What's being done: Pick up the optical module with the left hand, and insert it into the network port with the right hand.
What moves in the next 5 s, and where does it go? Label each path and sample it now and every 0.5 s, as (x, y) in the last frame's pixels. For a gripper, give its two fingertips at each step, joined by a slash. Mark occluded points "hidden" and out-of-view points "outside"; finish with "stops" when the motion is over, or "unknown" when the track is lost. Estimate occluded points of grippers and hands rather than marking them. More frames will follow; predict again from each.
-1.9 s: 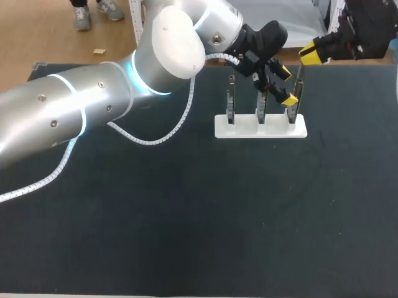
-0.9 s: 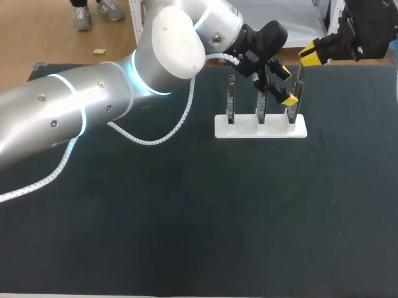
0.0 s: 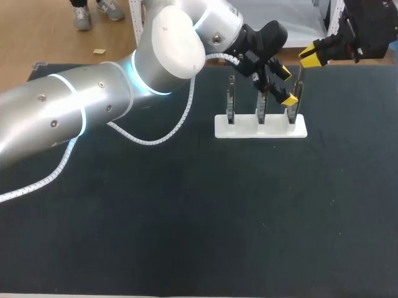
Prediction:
robot's right gripper: (302, 64)/(301, 60) (302, 63)/(302, 59) (302, 64)/(302, 60) (302, 63)/(302, 59) (302, 65)/(301, 61) (301, 68)/(301, 64) (302, 71)/(300, 59) (308, 73)/(304, 50) (314, 62)/(311, 45) (308, 53)/(308, 53) (303, 55)/(303, 55)

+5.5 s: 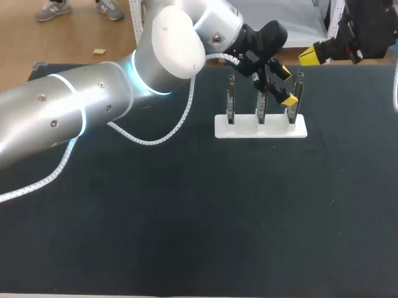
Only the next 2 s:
small metallic optical module: (299, 79) (298, 81) (298, 84) stops
robot's right gripper: (301, 61)/(301, 61) (299, 67)/(299, 67) (299, 71)/(299, 71) (300, 73)/(300, 73) (299, 75)/(299, 75)

